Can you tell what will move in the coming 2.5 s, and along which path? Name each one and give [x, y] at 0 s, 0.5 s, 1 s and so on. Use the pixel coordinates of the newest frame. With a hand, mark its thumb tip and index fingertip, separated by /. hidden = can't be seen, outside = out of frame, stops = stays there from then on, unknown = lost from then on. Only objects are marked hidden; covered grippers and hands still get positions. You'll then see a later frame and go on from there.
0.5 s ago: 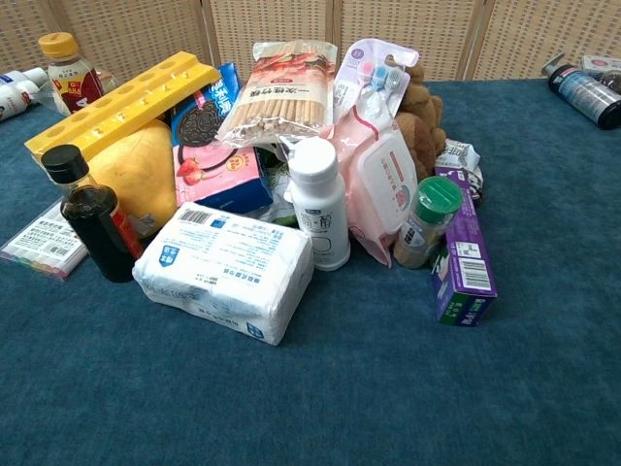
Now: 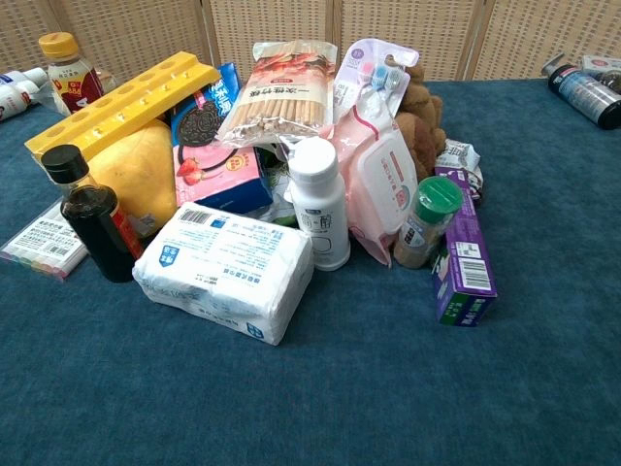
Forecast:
drink bottle with yellow cap and red label: [76, 84] [76, 84] [76, 84] [76, 84] [80, 82] [82, 71]
five-fingered robot hand: outside outside [15, 105]/[0, 39] [63, 110]/[30, 34] [105, 96]/[79, 26] [121, 80]/[74, 21]

